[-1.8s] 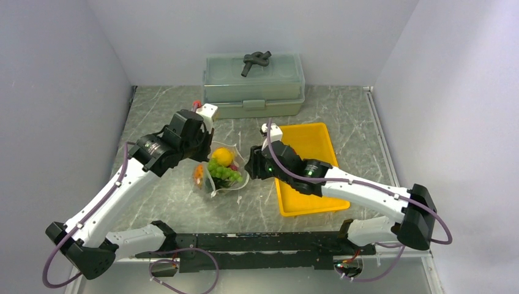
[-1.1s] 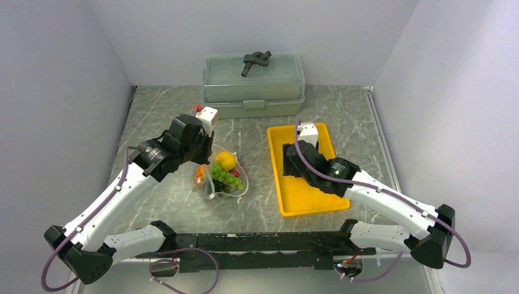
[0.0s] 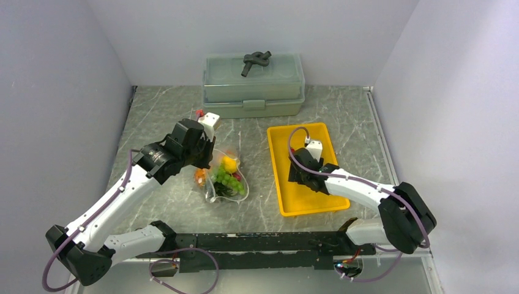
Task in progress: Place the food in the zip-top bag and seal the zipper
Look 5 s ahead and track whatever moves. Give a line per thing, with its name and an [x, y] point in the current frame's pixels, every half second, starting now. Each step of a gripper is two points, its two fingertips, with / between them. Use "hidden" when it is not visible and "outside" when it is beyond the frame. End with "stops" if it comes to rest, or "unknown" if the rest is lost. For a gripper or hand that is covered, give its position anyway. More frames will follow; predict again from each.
clear zip-top bag: [221, 174] [220, 174] [220, 174] [220, 174] [219, 173] [219, 171] [219, 169] [216, 167] [215, 167] [213, 165] [210, 164]
red chili pepper: [298, 162] [298, 162] [301, 161] [298, 157] [287, 148] [270, 156] [254, 162] [246, 161] [233, 159] [221, 158] [210, 157]
green grape bunch: [228, 180] [227, 180] [227, 180] [227, 180] [226, 180] [226, 178] [224, 174] [222, 170] [221, 169] [218, 170] [215, 170]
yellow lemon: [229, 165] [229, 165] [229, 165] [229, 165] [228, 164] [227, 162] [225, 159] [222, 156] stops
small orange toy food: [200, 175] [200, 175] [200, 175] [199, 175] [199, 174] [199, 172] [198, 169] [197, 168] [197, 168] [195, 166] [192, 164]
robot's left gripper: [212, 157]/[212, 157] [211, 157]/[211, 157] [211, 157]/[211, 157] [211, 156]/[211, 156] [211, 155]/[211, 155] [212, 155]/[212, 155] [214, 148]/[214, 148] stops
robot's right gripper: [294, 175]/[309, 177] [297, 174]/[306, 176] [301, 175]/[303, 176] [303, 173]/[304, 173] [295, 164]/[296, 164] [282, 173]/[283, 173] [272, 176]/[272, 175] [266, 171]/[266, 170] [250, 169]/[250, 168] [234, 167]/[234, 166] [225, 163]/[225, 163]

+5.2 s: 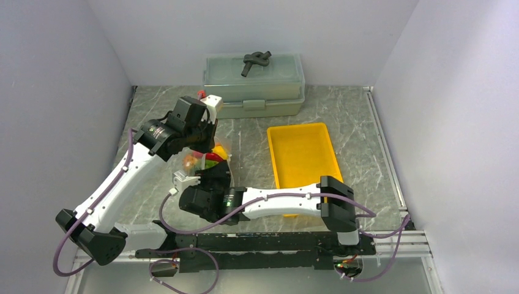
clear zip-top bag: [209, 163] [218, 165] [219, 166] [219, 167] [222, 167] [224, 164] [224, 158] [224, 152] [221, 154] [219, 155] [227, 162]
red chili pepper: [208, 156] [217, 162] [220, 162] [223, 163] [225, 162] [227, 158] [227, 152] [226, 146] [221, 148] [216, 149] [215, 162]
green grape bunch: [214, 169] [227, 175] [227, 175] [226, 175] [229, 173] [232, 168] [231, 162] [230, 156] [228, 158] [226, 159] [228, 162]
yellow lemon: [219, 153] [226, 156] hidden hidden [227, 155] [228, 151] [226, 145] [224, 139] [223, 141] [222, 142] [230, 150]
small orange toy food: [190, 162] hidden hidden [200, 169] [203, 171] [207, 171] [207, 167] [207, 164] [205, 166] [203, 168] [218, 188]
robot's left gripper: [214, 145]/[214, 145] [216, 146]/[216, 146] [215, 145]/[215, 145] [216, 146]/[216, 146] [218, 147]/[218, 147] [217, 137]/[217, 137] [216, 130]/[216, 130] [216, 130]/[216, 130] [216, 131]/[216, 131] [216, 133]/[216, 133] [213, 134]/[218, 133]
robot's right gripper: [223, 163]/[223, 161] [220, 168]/[223, 156] [226, 164]/[236, 150] [245, 161]/[260, 148] [249, 165]/[270, 154] [241, 175]/[261, 168] [227, 176]/[248, 174] [221, 168]/[240, 169] [225, 164]/[233, 166] [229, 166]/[230, 166] [235, 170]/[236, 170]

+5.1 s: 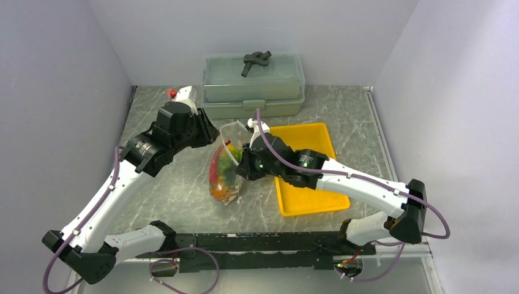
clear zip-top bag: [229, 164] [239, 174] [247, 183] [246, 196] [241, 209] [241, 207] [236, 201] [237, 199] [234, 200] [232, 202] [231, 204]
red chili pepper: [215, 165] [226, 179] [235, 192] [235, 210] [232, 228] [231, 224] [231, 220] [235, 217] [237, 216] [237, 217] [237, 221]
green grape bunch: [228, 162] [237, 172] [243, 181] [241, 194] [236, 209] [235, 205] [235, 203] [235, 201] [232, 201] [228, 203] [228, 206]
yellow lemon: [232, 152] hidden hidden hidden [222, 218] [219, 210] [218, 208] [218, 207] [217, 211] [216, 215] [216, 217]
small orange toy food: [221, 192] [243, 201] [259, 208] [265, 217] [268, 229] [265, 227] [265, 211] [268, 201] [265, 196] [262, 197] [262, 202]
robot's left gripper: [211, 133]/[219, 132] [203, 127]/[213, 127] [208, 137]/[219, 142] [227, 154]/[235, 171] [237, 168]/[234, 192] [240, 171]/[234, 196] [239, 175]/[233, 197] [237, 177]/[235, 193] [236, 182]/[236, 182] [234, 185]/[234, 185] [233, 189]/[233, 189]
robot's right gripper: [238, 170]/[239, 170] [245, 165]/[246, 164] [250, 173]/[251, 172] [250, 190]/[250, 189] [249, 199]/[249, 197] [243, 193]/[243, 192] [241, 186]/[241, 184] [242, 180]/[243, 179] [242, 179]/[243, 178] [246, 188]/[254, 171] [261, 195]/[269, 167]

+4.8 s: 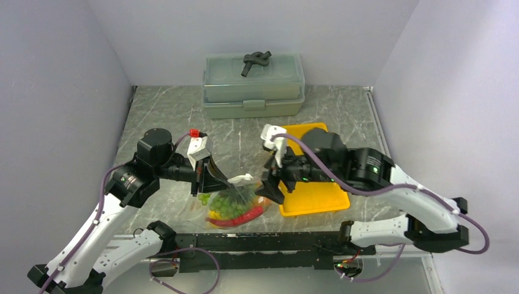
clear zip-top bag: [231, 203] [231, 205] [233, 206] [232, 207] [239, 207] [248, 209] [247, 211] [243, 210] stops
green grape bunch: [228, 205] [227, 207] [226, 209] [225, 210] [231, 210] [238, 209] stops
yellow lemon: [216, 216] [216, 218] [215, 219] [215, 220] [222, 220] [230, 219] hidden hidden hidden hidden hidden
small orange toy food: [262, 201] [263, 204] [264, 206] [264, 206] [270, 204] [277, 208] [274, 214] [272, 213] [272, 210] stops
robot's left gripper: [234, 187]/[234, 187] [233, 190]/[233, 190] [232, 191]/[232, 191] [232, 192]/[232, 192] [233, 187]/[232, 193] [234, 177]/[232, 194] [236, 173]/[235, 190] [239, 174]/[238, 188] [239, 180]/[238, 187] stops
robot's right gripper: [255, 192]/[264, 167] [252, 192]/[258, 164] [244, 194]/[246, 175] [242, 189]/[242, 187] [242, 189]/[242, 189] [244, 193]/[244, 193] [242, 196]/[242, 196] [240, 195]/[240, 195] [238, 193]/[238, 193] [238, 193]/[238, 193] [242, 190]/[242, 190]

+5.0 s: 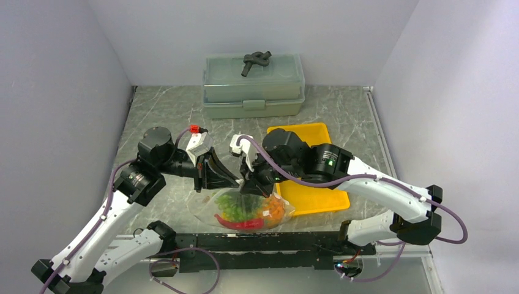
clear zip-top bag: [243, 207] [254, 199] [263, 191] [279, 180] [288, 175] [291, 174] [292, 175] [284, 180] [277, 187] [261, 196] [257, 190]
red chili pepper: [240, 224] [253, 216] [264, 209] [279, 198] [292, 193] [298, 191] [298, 191] [281, 196] [266, 203] [254, 213] [248, 207]
green grape bunch: [237, 206] [247, 200] [255, 193] [270, 185] [281, 177] [287, 175] [288, 174] [275, 179] [263, 185] [251, 195] [247, 191]
yellow lemon: hidden [242, 207] [246, 203] [260, 194] [270, 187] [276, 184] [277, 184] [265, 187] [253, 192] [239, 203] [233, 199]
small orange toy food: [274, 210] [286, 199] [296, 189] [309, 181] [321, 175] [327, 173] [327, 175] [314, 186] [303, 195] [290, 202] [284, 195]
robot's left gripper: [239, 184]/[239, 184] [239, 183]/[239, 183] [239, 182]/[239, 182] [239, 183]/[239, 183] [239, 183]/[239, 183] [239, 182]/[239, 182] [240, 175]/[239, 189] [236, 158]/[240, 183] [235, 144]/[241, 170] [246, 154]/[244, 179] [246, 163]/[244, 187]
robot's right gripper: [241, 191]/[241, 191] [253, 180]/[253, 180] [266, 169]/[266, 169] [287, 157]/[287, 157] [306, 148]/[307, 148] [319, 145]/[320, 145] [312, 145]/[313, 145] [289, 157]/[289, 157] [276, 170]/[276, 170] [263, 176]/[263, 176] [254, 168]/[254, 168]

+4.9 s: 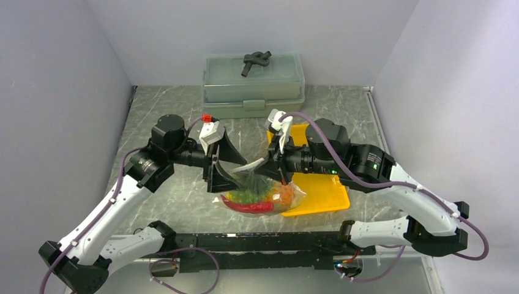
clear zip-top bag: [258, 190] [253, 189] [248, 186] [240, 176] [225, 157] [215, 151] [223, 160] [224, 166] stops
red chili pepper: [247, 207] [250, 206] [249, 201] [242, 191] [230, 171] hidden hidden hidden hidden hidden [212, 165]
green grape bunch: [247, 192] [245, 189] [241, 185] [235, 177] [224, 162] hidden hidden [225, 179] stops
yellow lemon: [233, 199] [235, 203] [232, 201] [223, 192] [212, 174] [203, 168] hidden hidden hidden [207, 176] [207, 175]
small orange toy food: [284, 196] [284, 191] [280, 185] [267, 169] [246, 150] hidden [213, 143] [215, 144] hidden hidden [219, 143]
robot's left gripper: [246, 163]/[243, 187] [245, 170]/[244, 184] [245, 175]/[245, 175] [238, 168]/[238, 168] [223, 145]/[223, 145] [218, 141]/[218, 141] [230, 154]/[231, 155] [230, 157]/[245, 173] [235, 156]/[254, 173] [228, 150]/[251, 163] [194, 148]/[219, 153]
robot's right gripper: [255, 170]/[255, 170] [255, 161]/[255, 161] [257, 162]/[257, 161] [271, 161]/[286, 146] [279, 166]/[297, 151] [282, 170]/[300, 156] [283, 172]/[301, 159] [288, 169]/[308, 157] [294, 167]/[316, 157] [293, 164]/[317, 158] [297, 154]/[321, 153]

